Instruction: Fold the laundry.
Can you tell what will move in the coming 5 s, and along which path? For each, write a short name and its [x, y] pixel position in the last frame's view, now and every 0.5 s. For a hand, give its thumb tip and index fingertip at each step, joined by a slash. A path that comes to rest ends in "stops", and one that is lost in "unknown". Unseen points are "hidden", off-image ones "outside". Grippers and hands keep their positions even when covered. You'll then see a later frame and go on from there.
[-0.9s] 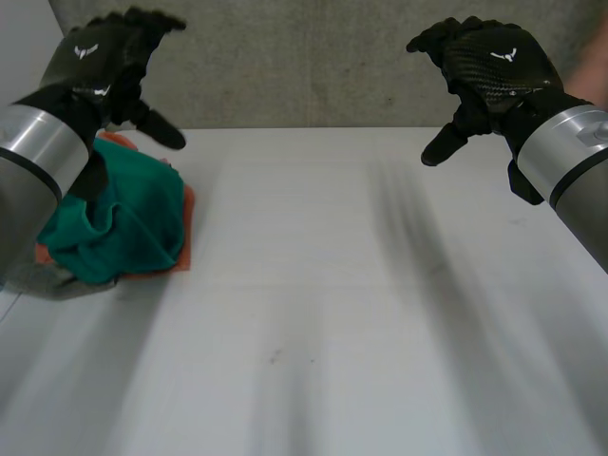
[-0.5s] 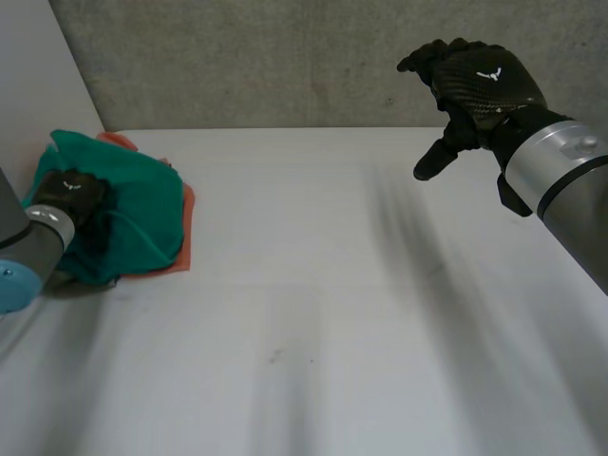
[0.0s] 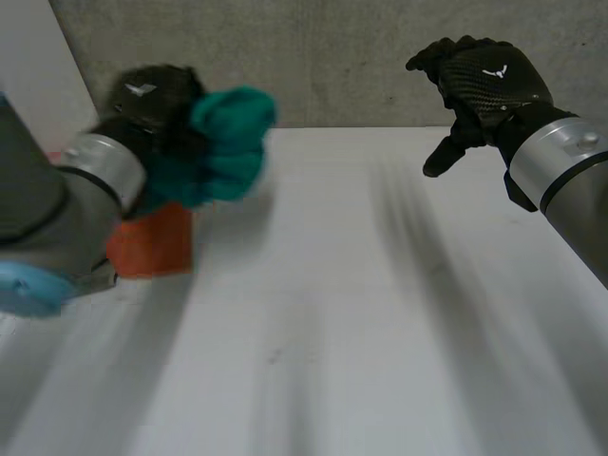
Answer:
green towel: [198, 154] [332, 278] [332, 278] [332, 278] [324, 266] [299, 232] [285, 219] [283, 218] [252, 198] [342, 186] [342, 190]
left black robot hand: [205, 146]/[203, 100] [233, 227]/[243, 137] [253, 304]/[264, 230] [260, 339]/[271, 285] [244, 270]/[254, 235] [212, 173]/[221, 142] [193, 145]/[201, 110] [190, 136]/[196, 100] [150, 99]/[156, 59] [123, 136]/[129, 105] [159, 184]/[169, 149]
right black robot hand: [428, 173]/[408, 66] [440, 204]/[408, 111] [450, 286]/[405, 209] [454, 322]/[405, 251] [447, 310]/[403, 238] [430, 276]/[397, 208] [429, 237]/[405, 170] [418, 245]/[394, 184] [419, 163]/[412, 149] [561, 85]/[540, 53] [523, 149]/[502, 117]

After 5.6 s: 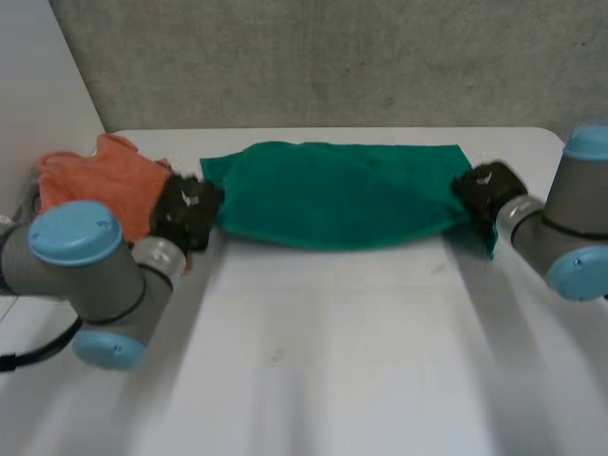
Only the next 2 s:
green towel: [342, 195] [366, 283] [361, 254] stops
left black robot hand: [202, 241]/[218, 203] [163, 355]/[193, 321] [206, 219]/[218, 195] [204, 243]/[219, 191] [203, 268]/[220, 188]
right black robot hand: [478, 226]/[457, 193] [581, 310]/[534, 277] [490, 209]/[472, 187] [511, 244]/[492, 214] [531, 280]/[512, 242]

